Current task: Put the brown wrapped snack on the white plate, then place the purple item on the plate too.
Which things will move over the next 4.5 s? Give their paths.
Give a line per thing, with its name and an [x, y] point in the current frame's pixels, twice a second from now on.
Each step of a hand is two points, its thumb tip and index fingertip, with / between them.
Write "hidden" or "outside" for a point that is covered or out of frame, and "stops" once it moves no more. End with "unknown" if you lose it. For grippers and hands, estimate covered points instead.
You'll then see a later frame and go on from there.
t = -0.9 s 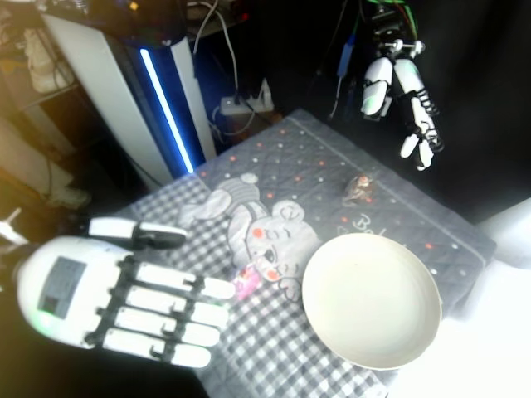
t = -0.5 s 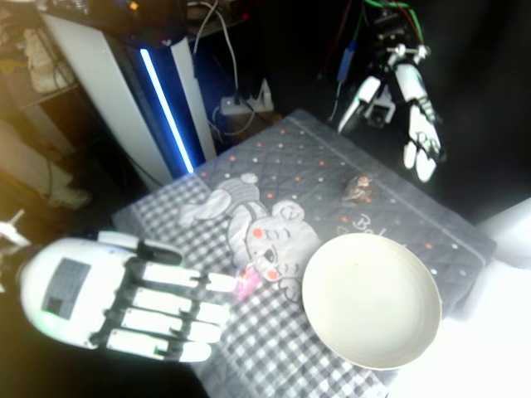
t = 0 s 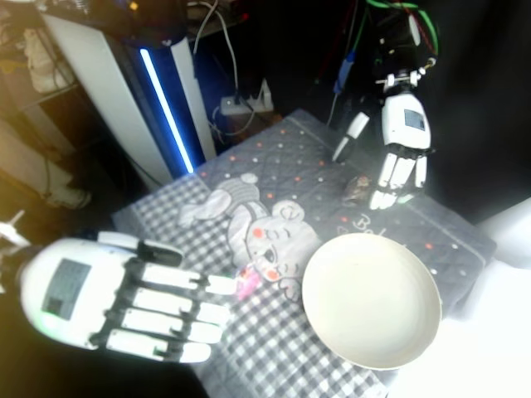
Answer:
brown wrapped snack: [359, 190] [360, 187] [367, 217] [370, 242] [368, 260] [367, 274] [367, 274] [367, 274] hidden hidden
left robot hand: [181, 258]/[236, 286] [178, 263]/[231, 291] [182, 264]/[235, 292] [186, 265]/[241, 291] [192, 263]/[249, 290] [202, 262]/[260, 287] [232, 268]/[280, 278] [264, 271]/[313, 269] [301, 267]/[362, 260] [338, 263]/[411, 251]
right robot hand: [334, 161]/[373, 207] [347, 177]/[365, 197] [352, 211]/[368, 230] [348, 214]/[371, 236] [330, 172]/[377, 202] [316, 136]/[382, 173] [320, 130]/[387, 163] [322, 126]/[392, 156] [324, 124]/[395, 153] [325, 123]/[398, 151]

